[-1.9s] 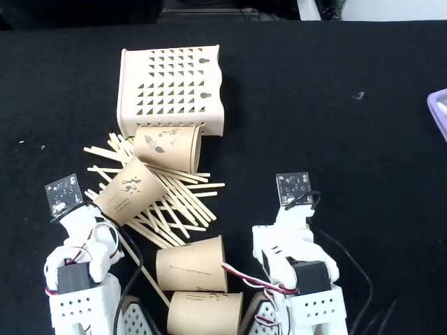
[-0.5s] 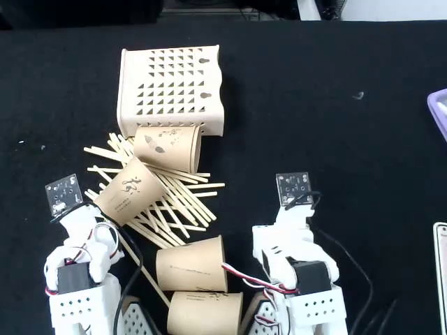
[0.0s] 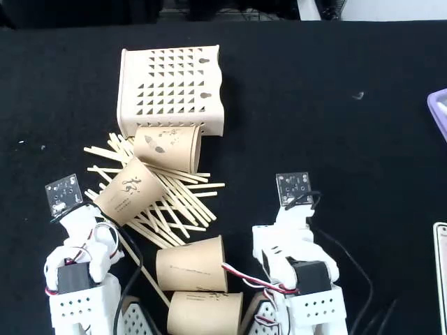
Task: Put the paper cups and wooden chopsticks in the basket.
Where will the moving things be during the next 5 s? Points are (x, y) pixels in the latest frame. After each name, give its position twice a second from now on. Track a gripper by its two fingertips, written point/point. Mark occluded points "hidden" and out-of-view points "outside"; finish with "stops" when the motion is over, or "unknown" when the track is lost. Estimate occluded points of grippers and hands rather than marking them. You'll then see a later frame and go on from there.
beige plastic basket: (171, 91) (171, 91) (171, 91) (171, 91) (171, 91) (171, 91) (171, 91) (169, 91) (152, 79) (133, 70) (119, 68)
brown paper cup: (168, 149) (168, 149) (168, 149) (168, 149) (168, 149) (168, 149) (168, 149) (168, 148) (168, 147) (170, 142) (172, 137)
brown paper cup: (130, 191) (130, 191) (130, 193) (130, 194) (130, 194) (130, 194) (130, 194) (130, 194) (132, 196) (138, 205) (146, 218)
left gripper: (98, 236)/(104, 234) (98, 236)/(104, 234) (84, 239)/(90, 236) (45, 221)/(49, 213) (1, 167)/(19, 151) (32, 117)/(73, 105) (92, 92)/(123, 88) (110, 86)/(128, 81) (98, 88)/(106, 85) (81, 81)/(88, 79) (70, 66)/(77, 63)
right gripper: (271, 228)/(277, 227) (271, 228)/(277, 227) (268, 168)/(277, 166) (282, 138)/(306, 132) (294, 129)/(338, 119) (268, 111)/(310, 105) (252, 131)/(288, 126) (251, 137)/(286, 131) (248, 138)/(284, 132) (245, 141)/(281, 135) (243, 143)/(278, 137)

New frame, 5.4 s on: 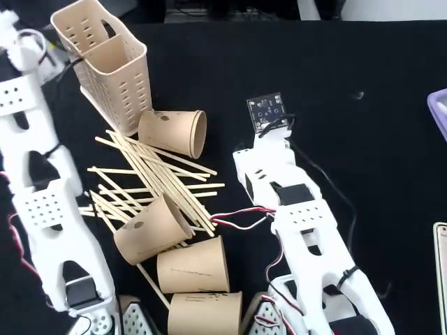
beige plastic basket: (108, 66) (122, 67) (135, 68) (149, 70) (167, 76) (186, 82) (193, 117) (202, 121) (199, 121) (196, 119) (196, 115)
brown paper cup: (173, 132) (180, 138) (187, 144) (193, 149) (196, 152) (198, 155) (212, 173) stops
pile of wooden chopsticks: (152, 187) (152, 187) (153, 188) (153, 188) (153, 191) (153, 193) (152, 199) stops
left gripper: (61, 53)/(68, 50) (82, 57)/(89, 55) (103, 61)/(110, 60) (124, 66)/(131, 65) (144, 73)/(151, 74) (165, 81)/(172, 83) (176, 110)/(182, 114) (188, 117)/(194, 121) (184, 114)/(195, 122) (158, 89)/(186, 97) (121, 110)/(159, 117)
right gripper: (241, 145)/(276, 138) (241, 145)/(276, 138) (242, 145)/(277, 138) (242, 145)/(277, 138) (269, 120)/(306, 118) (296, 96)/(334, 98) (275, 91)/(313, 91) (243, 88)/(281, 84) (247, 95)/(258, 93) (245, 98)/(254, 95) (245, 97)/(254, 95)

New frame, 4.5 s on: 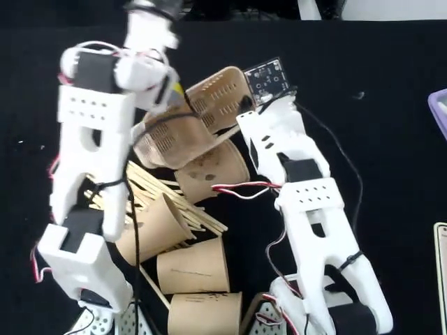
beige plastic basket: (196, 119) (196, 115) (196, 107) (197, 105) (195, 106) (181, 111) (171, 110) (171, 102) (171, 94) stops
left gripper: (158, 89)/(186, 97) (121, 110)/(159, 117) (106, 117)/(148, 119) (109, 108)/(155, 105) (123, 116)/(162, 116) (124, 127)/(143, 128) (117, 114)/(126, 114) (115, 95)/(126, 95) (117, 85)/(128, 85) stops
right gripper: (245, 98)/(254, 95) (245, 97)/(254, 95) (246, 94)/(255, 92) (247, 92)/(256, 90) (244, 93)/(253, 91) (231, 104)/(240, 101) (221, 103)/(230, 100) (219, 90)/(228, 87) (215, 87)/(224, 83) (212, 71)/(222, 69) (206, 69)/(217, 67)

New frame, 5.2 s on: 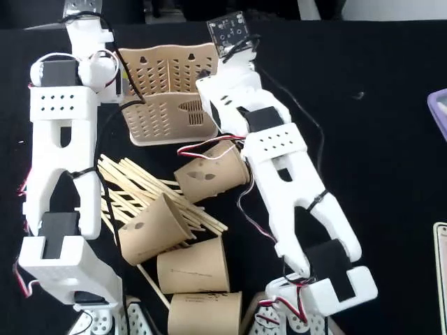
beige plastic basket: (169, 95) (166, 103) (169, 114) (172, 128) (175, 121) (178, 115) (180, 109) stops
brown paper cup: (212, 172) (212, 172) (212, 172) (215, 179) (215, 176) (214, 174) (214, 171) (214, 171) (214, 171) (214, 170) (246, 172)
left gripper: (118, 84)/(128, 84) (113, 100)/(122, 100) (115, 103)/(124, 104) (117, 115)/(129, 117) (114, 106)/(131, 105) (110, 96)/(133, 94) (106, 87)/(135, 82) (64, 95)/(106, 86) (65, 169)/(89, 162) (72, 194)/(93, 188) (73, 194)/(94, 188)
right gripper: (204, 70)/(214, 68) (207, 87)/(217, 84) (219, 114)/(228, 111) (224, 122)/(234, 119) (227, 108)/(245, 104) (230, 95)/(256, 88) (233, 81)/(267, 73) (247, 113)/(286, 103) (241, 158)/(271, 150) (226, 165)/(256, 157) (242, 170)/(264, 163)

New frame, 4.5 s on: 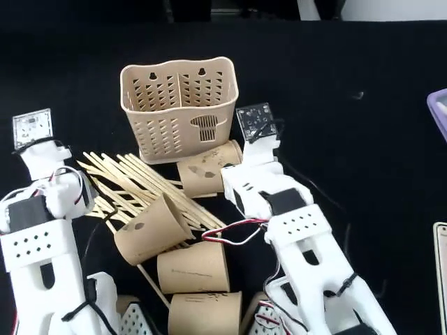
brown paper cup: (214, 170) (246, 172) (278, 175) (282, 188) (276, 196) (273, 199) (269, 168) (239, 70) (213, 57) (214, 55) (210, 69)
right gripper: (226, 165)/(256, 157) (242, 170)/(264, 163) (259, 174)/(272, 168) (271, 176)/(280, 171) (269, 185)/(276, 180) (265, 193)/(273, 187) (260, 164)/(268, 158) (223, 89)/(232, 83) (198, 76)/(207, 69) (199, 77)/(209, 70) (201, 74)/(217, 63)

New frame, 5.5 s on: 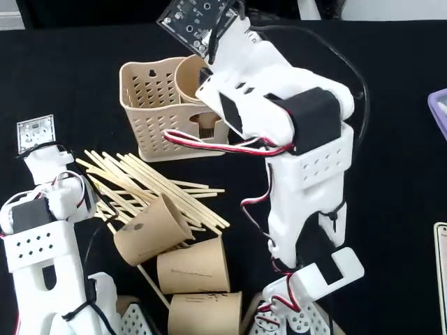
brown paper cup: (153, 229) (153, 229) (153, 229) (153, 229) (154, 231) (193, 213) (243, 191) (292, 180) (293, 176) (295, 102) (228, 48)
left gripper: (75, 196)/(96, 190) (73, 196)/(94, 189) (64, 198)/(85, 188) (64, 198)/(85, 188) (64, 198)/(85, 188) (64, 198)/(85, 188) (64, 198)/(85, 188) (64, 198)/(85, 186) (64, 198)/(85, 186) (62, 198)/(84, 186) (56, 198)/(78, 186)
right gripper: (203, 71)/(226, 54) (189, 154)/(212, 136) (170, 229)/(184, 205) (167, 232)/(179, 209) (171, 229)/(178, 217) (203, 217)/(209, 208) (241, 202)/(248, 195) (279, 186)/(287, 180) (281, 177)/(289, 172) (267, 129)/(276, 123) (210, 91)/(219, 83)

